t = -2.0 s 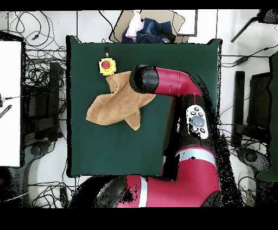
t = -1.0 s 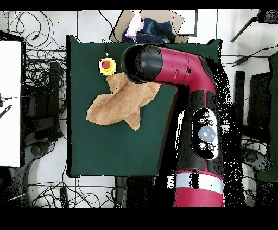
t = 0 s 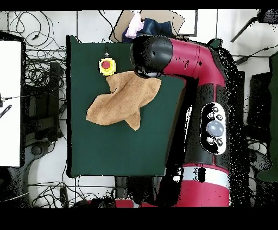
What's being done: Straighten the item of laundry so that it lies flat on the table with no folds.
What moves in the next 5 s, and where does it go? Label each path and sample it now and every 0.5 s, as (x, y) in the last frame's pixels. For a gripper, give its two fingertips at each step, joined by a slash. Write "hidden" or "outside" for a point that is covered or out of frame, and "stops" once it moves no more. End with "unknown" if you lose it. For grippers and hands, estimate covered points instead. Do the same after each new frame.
gripper: (149, 57)/(158, 60) (144, 70)/(153, 73) (142, 72)/(151, 75) (142, 72)/(150, 75) (134, 70)/(142, 72) (126, 61)/(136, 63) (132, 54)/(142, 56) (137, 49)/(147, 52) (135, 51)/(145, 53) (137, 52)/(147, 54) (140, 52)/(149, 54)

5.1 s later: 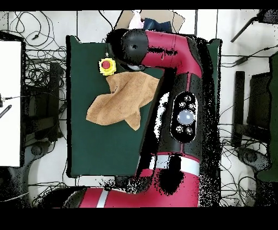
gripper: (139, 52)/(149, 54) (140, 53)/(150, 55) (144, 53)/(154, 56) (148, 55)/(158, 57) (148, 62)/(157, 64) (145, 79)/(155, 81) (145, 93)/(155, 95) (149, 99)/(158, 100) (152, 104)/(161, 105) (155, 106)/(163, 106) (157, 104)/(166, 104)

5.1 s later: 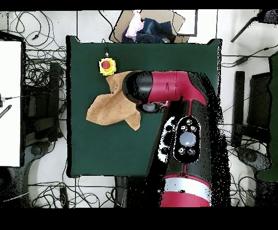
gripper: (157, 104)/(166, 105) (157, 103)/(166, 104) (157, 97)/(166, 97) (161, 74)/(170, 75) (153, 84)/(161, 84) (146, 113)/(155, 113) (149, 112)/(157, 112) (149, 110)/(157, 110) (149, 110)/(156, 109) (148, 108)/(156, 107) (145, 103)/(153, 102)

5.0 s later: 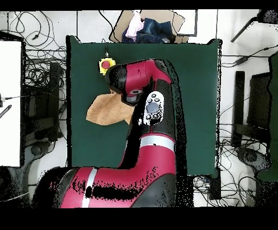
gripper: (144, 102)/(152, 101) (141, 101)/(149, 100) (141, 99)/(149, 98) (141, 91)/(148, 90) (143, 87)/(151, 86) (145, 78)/(152, 77) (148, 66)/(155, 65) (151, 64)/(159, 63) (153, 62)/(160, 61) (156, 66)/(164, 65) (173, 71)/(182, 71)

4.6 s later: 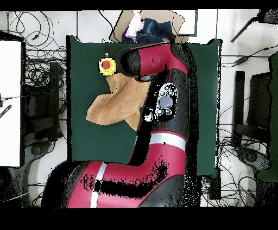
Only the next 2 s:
gripper: (157, 67)/(166, 66) (179, 73)/(187, 73) (195, 80)/(205, 80) (198, 81)/(207, 82) (195, 78)/(205, 78)

